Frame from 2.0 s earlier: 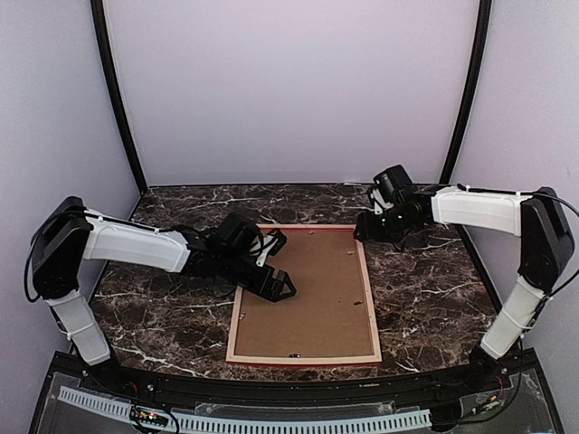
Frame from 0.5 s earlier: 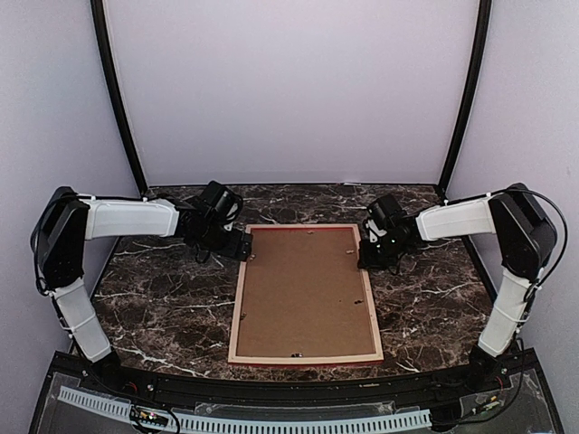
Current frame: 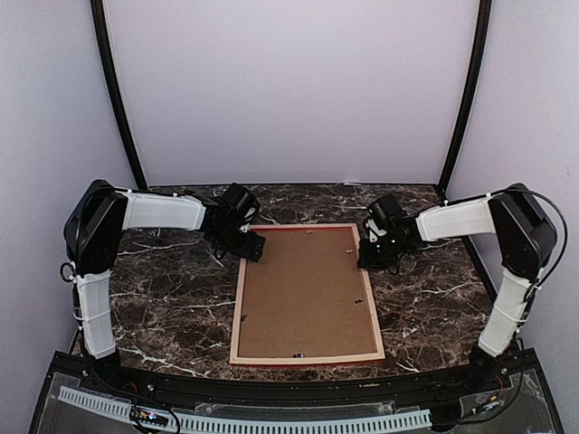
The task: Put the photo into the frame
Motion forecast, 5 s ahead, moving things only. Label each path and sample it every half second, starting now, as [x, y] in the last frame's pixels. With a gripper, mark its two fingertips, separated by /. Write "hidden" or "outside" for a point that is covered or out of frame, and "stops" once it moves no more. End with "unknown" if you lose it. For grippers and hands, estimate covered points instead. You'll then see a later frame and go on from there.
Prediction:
robot's left gripper: [232, 247]/[261, 255] [235, 251]/[256, 257] [240, 253]/[252, 255] [242, 255]/[253, 256] [242, 256]/[253, 256] [241, 256]/[252, 255] [240, 257]/[249, 256] [237, 258]/[246, 257] [232, 260]/[249, 259] [227, 262]/[245, 262] [228, 259]/[243, 259]

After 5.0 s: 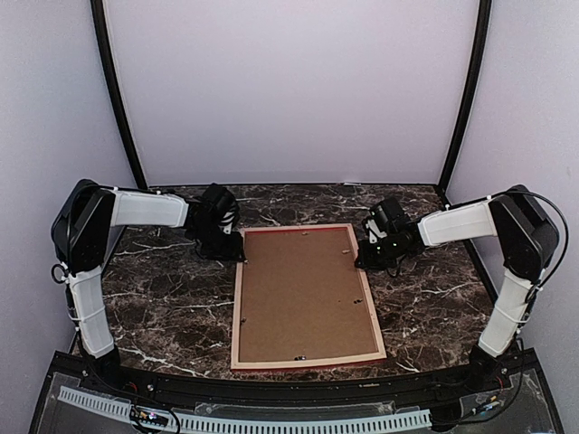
robot's left gripper: [228, 259]/[243, 259] [230, 258]/[245, 259] [234, 256]/[251, 256] [228, 253]/[247, 254] [231, 258]/[249, 259] [236, 259]/[248, 260] [236, 260]/[245, 260] [235, 262]/[245, 262] [230, 259]/[253, 259] [222, 262]/[249, 263] [235, 282]/[265, 289]

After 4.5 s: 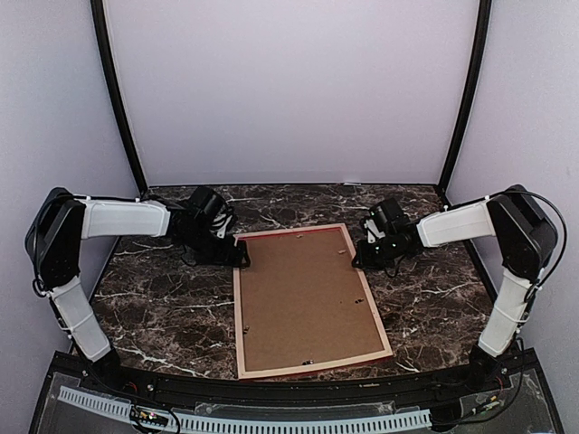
robot's left gripper: [223, 263]/[250, 264] [234, 285]/[265, 291] [231, 315]/[261, 325] [231, 321]/[251, 328] [235, 323]/[251, 329] [236, 326]/[251, 331] [231, 324]/[252, 331] [229, 319]/[248, 325] [229, 320]/[247, 327] [230, 322]/[248, 329] [234, 324]/[248, 330]

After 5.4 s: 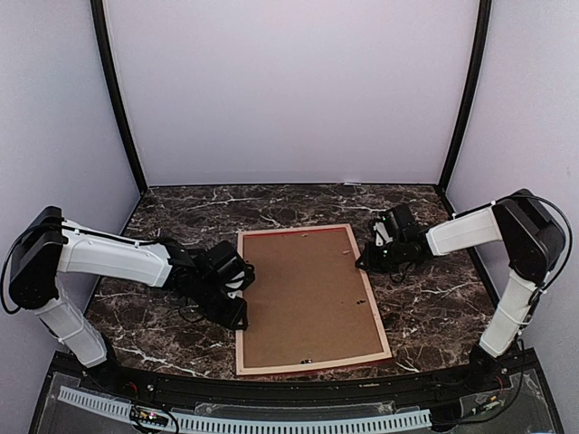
robot's left gripper: [235, 323]/[245, 327] [234, 321]/[245, 325] [233, 321]/[247, 327] [234, 322]/[250, 330] [233, 319]/[257, 330] [224, 310]/[248, 321] [222, 310]/[245, 323] [223, 319]/[247, 330] [227, 319]/[251, 330] [232, 317]/[252, 326] [233, 318]/[248, 322]

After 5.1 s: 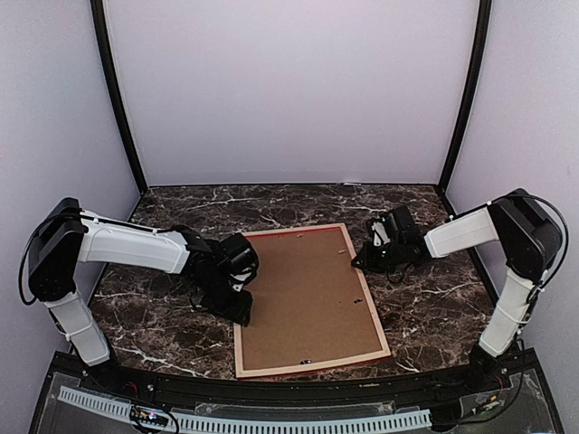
robot's left gripper: [233, 318]/[248, 322] [231, 314]/[254, 319] [228, 304]/[257, 309] [227, 305]/[254, 311] [230, 307]/[255, 313] [229, 306]/[254, 311] [233, 305]/[253, 309] [235, 305]/[251, 309] [234, 302]/[254, 307] [238, 305]/[258, 310] [238, 307]/[253, 312]
robot's right gripper: [353, 265]/[357, 266] [353, 265]/[357, 266] [359, 266]/[363, 267] [368, 265]/[373, 267] stops

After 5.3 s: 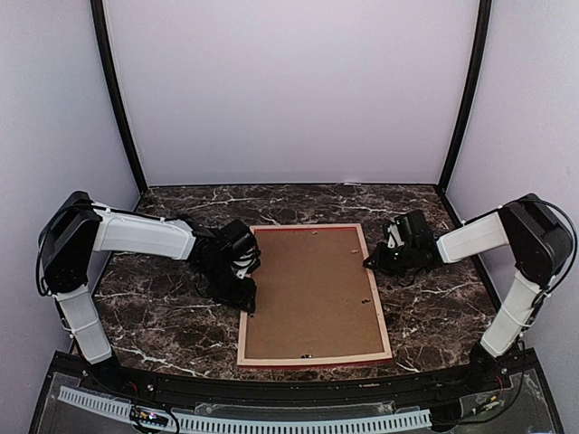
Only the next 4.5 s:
robot's left gripper: [238, 308]/[253, 312] [236, 300]/[258, 305] [235, 266]/[257, 268] [235, 243]/[257, 244] [235, 245]/[255, 246] [238, 252]/[255, 253] [239, 253]/[257, 254] [239, 254]/[256, 255] [238, 257]/[252, 258] [237, 258]/[252, 259]

